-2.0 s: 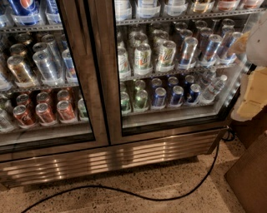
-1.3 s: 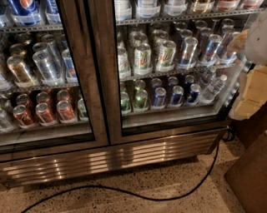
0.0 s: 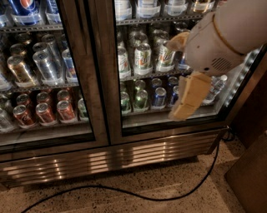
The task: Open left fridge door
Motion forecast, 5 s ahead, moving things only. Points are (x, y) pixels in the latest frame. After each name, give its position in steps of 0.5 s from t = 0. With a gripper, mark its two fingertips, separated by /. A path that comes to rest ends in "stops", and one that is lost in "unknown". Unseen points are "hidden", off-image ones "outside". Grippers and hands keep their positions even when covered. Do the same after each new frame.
robot gripper: (166, 45)/(170, 117) (148, 37)/(149, 110) (130, 29)/(127, 104) (118, 23)/(112, 97) (105, 18)/(98, 91) (94, 15)/(85, 85) (85, 18)/(76, 81) (81, 18)/(68, 77) (78, 17)/(62, 70) (77, 15)/(58, 61) (75, 13)/(53, 53)

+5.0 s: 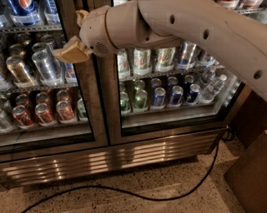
robot gripper: (75, 13)/(53, 53) (72, 17)/(57, 47) (69, 21)/(60, 40) (67, 24)/(63, 36) (67, 24)/(63, 36) (66, 24)/(63, 36) (66, 24)/(63, 36) (65, 24)/(62, 35) (64, 24)/(61, 35) (63, 28)/(60, 38) (62, 31)/(59, 40)

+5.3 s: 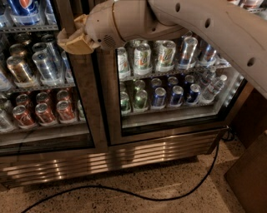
steel-framed glass fridge door: (48, 82) (47, 82) (47, 83) (47, 83) (47, 83) (47, 82) (47, 84) (45, 88) (44, 92) (41, 99) (37, 107)
robot gripper: (61, 33)/(58, 42) (60, 34)/(58, 43) (60, 35)/(58, 44) (55, 38)/(53, 61) (56, 35)/(54, 73) (60, 28)/(57, 83) (77, 22)/(70, 92) (101, 16)/(89, 100) (125, 11)/(108, 107) (118, 15)/(102, 110) (96, 25)/(83, 113)

